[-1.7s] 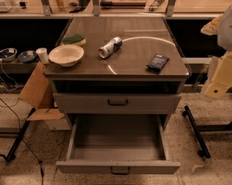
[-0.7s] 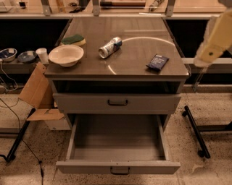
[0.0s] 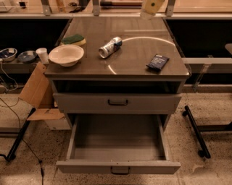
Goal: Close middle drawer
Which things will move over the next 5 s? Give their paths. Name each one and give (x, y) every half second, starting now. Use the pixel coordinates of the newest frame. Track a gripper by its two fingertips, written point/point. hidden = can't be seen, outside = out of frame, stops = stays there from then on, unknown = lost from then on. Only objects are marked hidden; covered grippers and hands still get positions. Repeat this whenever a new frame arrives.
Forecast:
robot gripper: (146, 18)/(152, 0) (120, 11)/(129, 0) (100, 17)/(111, 0) (83, 26)/(96, 0) (69, 28)/(86, 0) (63, 28)/(83, 2) (57, 28)/(80, 4) (53, 23)/(86, 5) (48, 22)/(89, 9) (42, 22)/(92, 17) (41, 22)/(91, 28)

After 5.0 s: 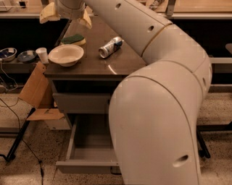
robot gripper: (41, 22)/(91, 28) (41, 22)/(90, 29) (40, 20)/(89, 29) (39, 18)/(88, 28) (41, 15)/(90, 26) (40, 16)/(89, 27) (39, 19)/(88, 29) (41, 23)/(89, 33) (45, 29)/(91, 38) (50, 32)/(92, 40) (53, 34)/(93, 41)

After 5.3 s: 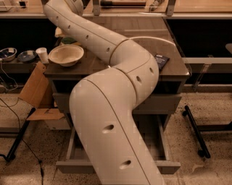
green and yellow sponge: (73, 40) (73, 40) (73, 40) (73, 40) (74, 40) (74, 40) (77, 36) (81, 30) (85, 25) (87, 31) (90, 43)
robot gripper: (55, 36)/(94, 42) (57, 38)/(94, 43) (58, 39)/(91, 43) (59, 40)/(88, 43) (61, 40)/(86, 42) (63, 40)/(84, 41) (66, 35)/(86, 37) (69, 28)/(90, 30) (73, 20)/(94, 24) (74, 25)/(97, 30) (76, 36)/(100, 40)

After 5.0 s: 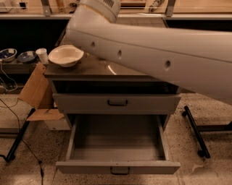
green and yellow sponge: (90, 43) hidden (96, 75) (98, 78) (101, 84) (102, 95) (103, 105) (94, 119) (83, 133) (84, 135) (87, 135)
robot gripper: (76, 36)/(100, 40) (80, 56)/(105, 59) (82, 74)/(108, 74) (83, 77)/(110, 76) (86, 87)/(113, 82) (88, 101)/(114, 92) (90, 112)/(116, 100) (82, 128)/(106, 113) (72, 143)/(94, 126) (73, 144)/(94, 130) (77, 142)/(98, 131)

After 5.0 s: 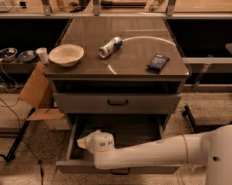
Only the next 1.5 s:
green and yellow sponge: (87, 135) (92, 134) (98, 132) (101, 131)
robot gripper: (77, 142)/(98, 131) (82, 140)/(102, 132) (88, 137)/(107, 131) (92, 134)/(111, 130)

